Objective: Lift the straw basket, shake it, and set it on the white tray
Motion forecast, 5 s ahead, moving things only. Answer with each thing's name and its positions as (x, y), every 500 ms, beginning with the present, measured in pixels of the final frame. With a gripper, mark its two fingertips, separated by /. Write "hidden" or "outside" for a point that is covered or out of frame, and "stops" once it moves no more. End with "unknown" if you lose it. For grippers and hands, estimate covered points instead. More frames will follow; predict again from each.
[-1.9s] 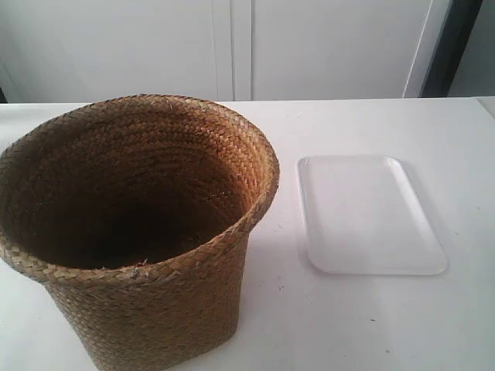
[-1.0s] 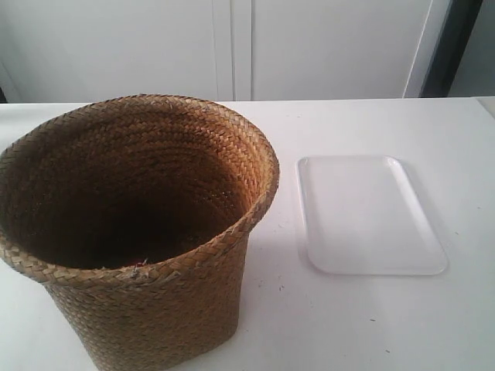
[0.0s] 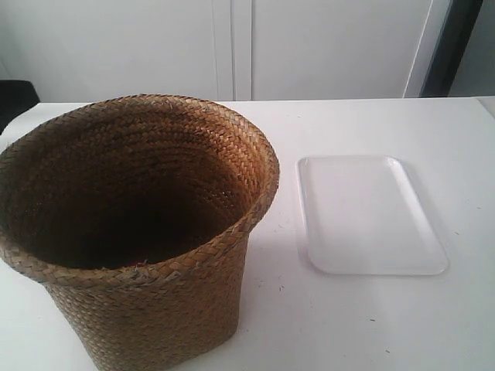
red cylinders: hidden hidden hidden hidden hidden hidden (145, 280) (152, 278) (155, 278) stops
left gripper: (37, 97)/(31, 85) (60, 89)/(56, 74) outside outside outside (32, 168)/(19, 161) (33, 181)/(21, 171) (44, 176)/(31, 166) (50, 173)/(35, 164) (54, 171)/(39, 162) (56, 170)/(41, 161)
right gripper: outside outside outside outside outside outside outside outside outside (252, 68)/(255, 62) (235, 36)/(267, 8)

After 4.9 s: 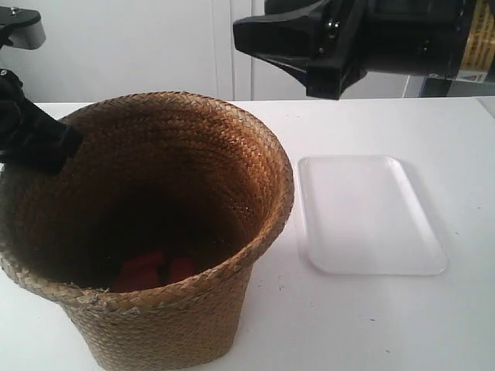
straw basket: (145, 227) (145, 227) (148, 227) (148, 226) (148, 226) (162, 179) (175, 175) (167, 181) (176, 152) (159, 209) (170, 155)
red cylinders: (157, 277) (157, 277) (162, 276) (162, 276) (162, 276) (182, 202) (200, 208) (184, 242) (194, 214) (172, 278) (169, 216)
left gripper: (56, 170)/(40, 161) (57, 169)/(42, 160) (62, 165)/(46, 157) (63, 165)/(46, 157) (63, 165)/(46, 157) (63, 165)/(46, 157) (72, 155)/(50, 155) (43, 103)/(22, 105) (19, 56)/(4, 59) (30, 141)/(9, 143) outside
right gripper: (235, 36)/(267, 8) outside outside (291, 131)/(339, 135) (262, 155)/(312, 154) (241, 171)/(294, 166) (275, 147)/(298, 143) (275, 95)/(301, 94) (286, 55)/(314, 53) (270, 139)/(298, 135) (282, 60)/(311, 56)

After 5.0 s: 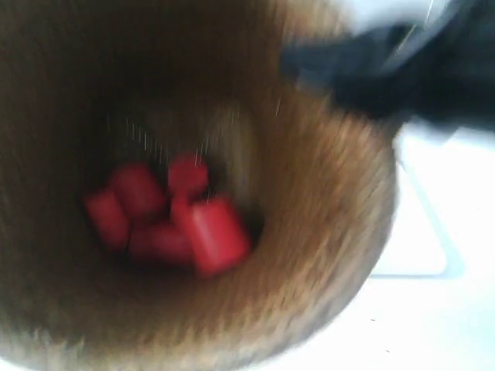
straw basket: (170, 155) (197, 143) (192, 148) (176, 197) (189, 203) (257, 164) (342, 127) (378, 141) (389, 144) (396, 138) (417, 137)
red cylinders: (169, 216) (197, 161) (155, 168) (171, 249) (207, 284) (262, 246) (337, 202) hidden hidden hidden hidden
left gripper: outside outside outside (22, 164)/(4, 165) (29, 135)/(8, 136) (109, 103)/(89, 103) (234, 82)/(218, 82) (293, 92)/(279, 90) (299, 90)/(288, 87) (292, 82)/(289, 77) (285, 78)/(286, 70)
right gripper: (282, 60)/(311, 56) (352, 4)/(379, 15) (360, 1)/(387, 13) (312, 86)/(340, 88) (314, 99)/(343, 93) (375, 53)/(403, 48) (438, 25)/(462, 24) (464, 45)/(483, 44) (467, 58)/(486, 57) (477, 55)/(492, 52) outside

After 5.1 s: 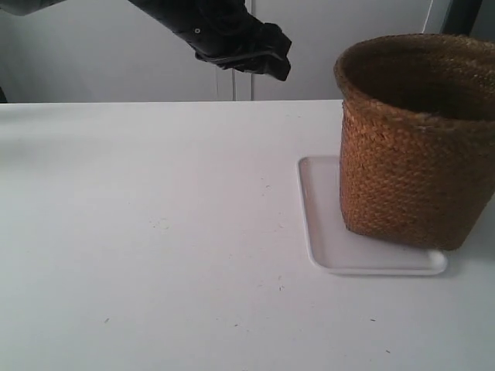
left gripper: (283, 77)/(285, 70) outside (43, 99)/(32, 76) (54, 182)/(30, 156) (62, 242)/(30, 215) outside outside outside outside outside outside

